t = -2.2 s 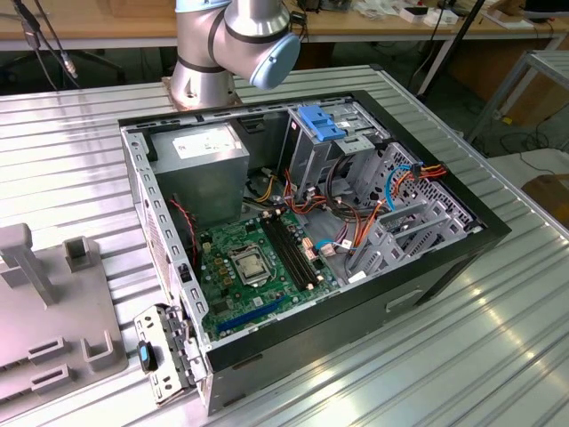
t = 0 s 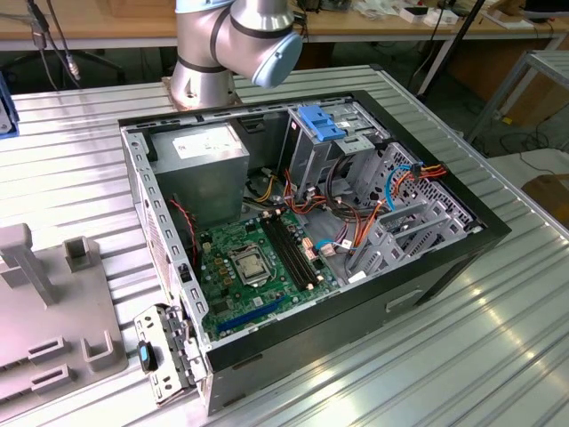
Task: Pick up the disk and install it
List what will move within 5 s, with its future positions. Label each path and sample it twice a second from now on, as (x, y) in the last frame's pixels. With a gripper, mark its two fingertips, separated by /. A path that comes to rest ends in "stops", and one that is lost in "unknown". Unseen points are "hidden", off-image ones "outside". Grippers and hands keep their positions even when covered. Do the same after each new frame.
hard disk in blue caddy: (0, 68) (0, 64) (0, 62) (2, 59) (5, 56) (28, 54) (46, 52) (62, 52) (85, 51) (108, 50) (131, 49)

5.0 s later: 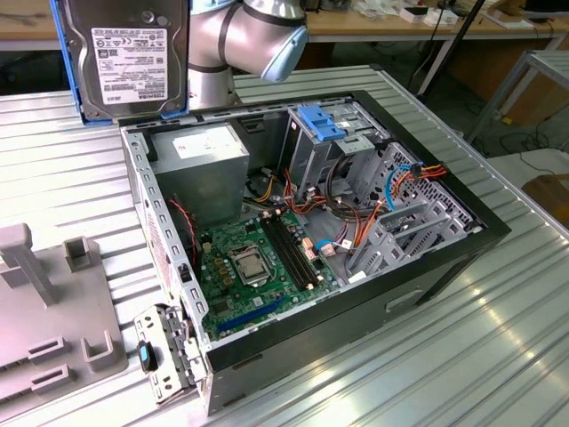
hard disk in blue caddy: (131, 49) (152, 48) (172, 47) (191, 47) (209, 46) (224, 46) (226, 48) (235, 57) (246, 66) (262, 69) (278, 71)
gripper: outside outside outside outside outside outside outside outside/(224, 8) (223, 3)/(235, 17) (253, 5)/(266, 19) (274, 10)/(287, 24)

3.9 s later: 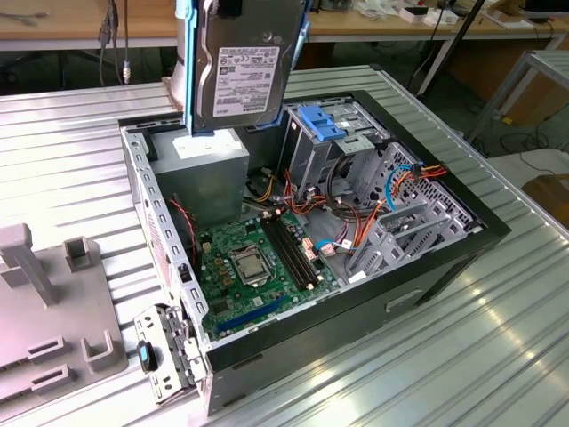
hard disk in blue caddy: (243, 66) (259, 68) (275, 70) (291, 72) (305, 75) (308, 75) (309, 75) (309, 75) (311, 75) (313, 75) (323, 83)
gripper: (220, 1)/(232, 15) (247, 5)/(260, 19) (272, 9)/(285, 23) (280, 14)/(294, 28) (291, 15)/(306, 29) (297, 15)/(312, 29) (297, 15)/(312, 29) (297, 15)/(312, 29) (298, 15)/(312, 29) (302, 15)/(317, 29) (314, 18)/(329, 32)

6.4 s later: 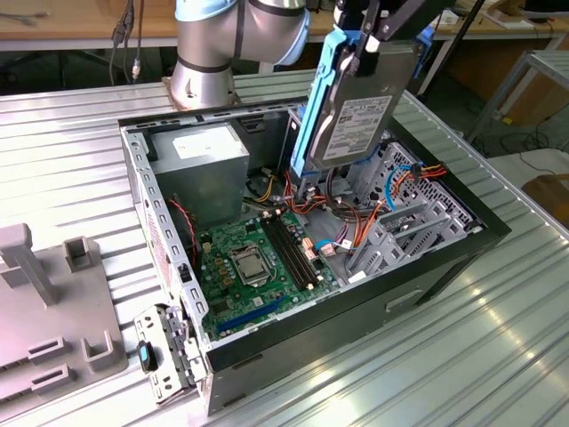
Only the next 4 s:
hard disk in blue caddy: (357, 110) (371, 118) (386, 129) (401, 144) (412, 146) (420, 149) (425, 152) (433, 156) (441, 162)
gripper: (346, 56)/(363, 72) (364, 59)/(381, 74) (380, 75)/(398, 92) (396, 93)/(415, 111) (410, 98)/(429, 115) (422, 99)/(441, 116) (427, 101)/(446, 118) (438, 114)/(457, 131) (449, 117)/(468, 134)

